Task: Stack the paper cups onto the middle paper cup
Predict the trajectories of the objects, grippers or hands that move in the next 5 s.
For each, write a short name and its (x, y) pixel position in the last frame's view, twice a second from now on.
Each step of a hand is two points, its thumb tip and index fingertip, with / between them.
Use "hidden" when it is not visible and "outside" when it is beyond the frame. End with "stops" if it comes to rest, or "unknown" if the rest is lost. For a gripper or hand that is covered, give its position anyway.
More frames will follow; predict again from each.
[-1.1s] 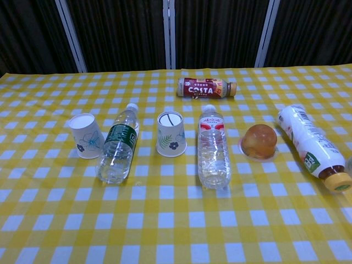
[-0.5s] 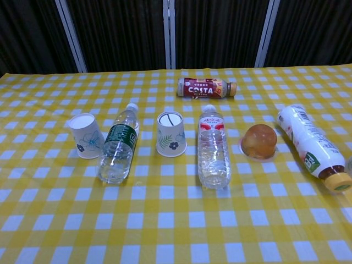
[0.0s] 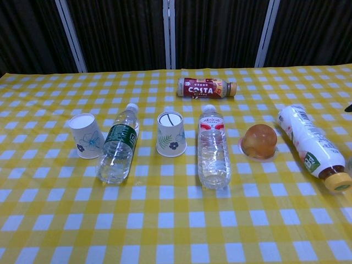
white paper cup with flower print: (350, 164) (350, 164) (350, 158) (322, 86) (216, 90) (174, 101) (171, 116) (171, 131) stops
white tea bottle with yellow cap: (312, 145) (312, 145) (310, 146) (303, 146) stops
left robot hand: outside outside outside outside outside outside outside outside outside (11, 117)/(41, 69) (61, 136)/(88, 105)
right robot hand: (351, 146)/(345, 111) outside outside (338, 86)/(316, 66) (227, 87)/(209, 65) (183, 99)/(164, 81) (182, 105)/(155, 78) (216, 105)/(171, 54) (300, 89)/(249, 28) outside outside

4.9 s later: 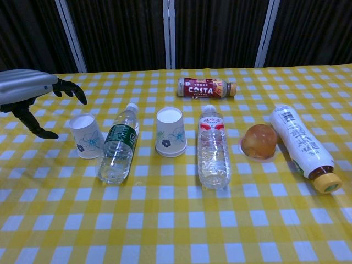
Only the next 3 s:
white paper cup with flower print: (87, 136) (89, 135) (92, 112) (133, 91) (162, 96) (169, 117) (171, 125)
left robot hand: (57, 136)/(86, 103) (78, 136)/(96, 113) (84, 113)/(98, 91) (126, 89)/(138, 65) (157, 94)/(169, 72) (159, 111)/(183, 78) (138, 87)/(166, 27)

